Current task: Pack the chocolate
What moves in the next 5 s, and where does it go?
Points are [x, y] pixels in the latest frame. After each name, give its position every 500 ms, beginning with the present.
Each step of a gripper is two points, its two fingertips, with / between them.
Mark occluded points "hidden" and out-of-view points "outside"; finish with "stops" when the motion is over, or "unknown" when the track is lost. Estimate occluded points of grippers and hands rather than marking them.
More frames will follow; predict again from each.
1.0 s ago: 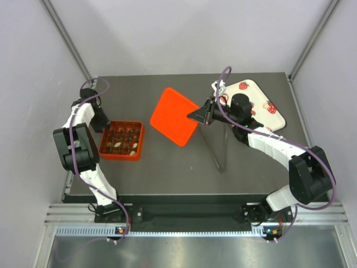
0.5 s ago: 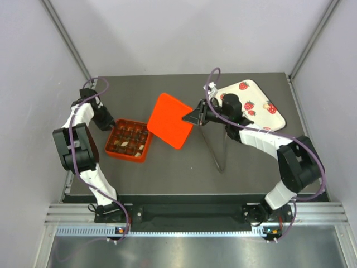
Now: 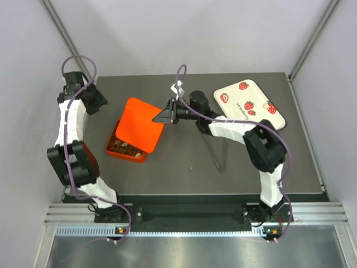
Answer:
orange square lid: [141, 125] [127, 136] [124, 135] [126, 136] [126, 136] [127, 137] [129, 136] [130, 135] stops
robot's left gripper: [99, 110]/[107, 104] [98, 117]/[105, 111] [101, 122]/[107, 117] [103, 127]/[109, 122] [105, 126]/[111, 121] [105, 126]/[111, 121] [105, 126]/[111, 121] [107, 128]/[113, 123] [109, 132]/[114, 126] [109, 132]/[115, 126] [113, 135]/[118, 129]
robot's right gripper: [152, 121]/[153, 121] [136, 130]/[136, 130] [134, 131]/[134, 131] [134, 130]/[135, 131] [136, 129]/[136, 130] [137, 130]/[138, 131] [138, 129]/[139, 130] [140, 128]/[141, 129] [142, 130]/[143, 130] stops

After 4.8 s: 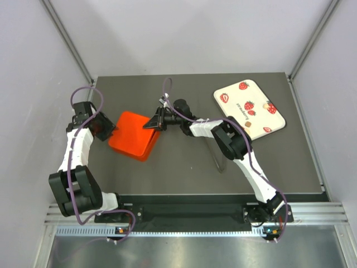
orange square lid: [132, 134] [133, 135] [134, 135] [134, 135] [134, 135] [134, 135] [134, 135] [134, 135] [134, 135] [129, 144] [126, 150]
orange chocolate box: [134, 138] [134, 137] [134, 137] [134, 137] [134, 137] [134, 137] [134, 137] [134, 137] [134, 137] [130, 146] [127, 152]
robot's left gripper: [112, 135]/[118, 129] [114, 135]/[119, 130] [114, 136]/[119, 130] [114, 135]/[119, 130] [116, 125]/[121, 119] [124, 123]/[127, 118] [114, 108]/[119, 102] [149, 115]/[158, 114] [154, 118]/[162, 118] [140, 129]/[148, 129] [136, 119]/[149, 118]
robot's right gripper: [143, 128]/[144, 128] [146, 127]/[147, 128] [149, 124]/[150, 125] [163, 114]/[164, 116] [159, 110]/[160, 110] [146, 135]/[146, 135] [148, 129]/[149, 129] [182, 131]/[197, 127] [194, 136]/[210, 132] [193, 137]/[210, 133] [200, 136]/[217, 133]

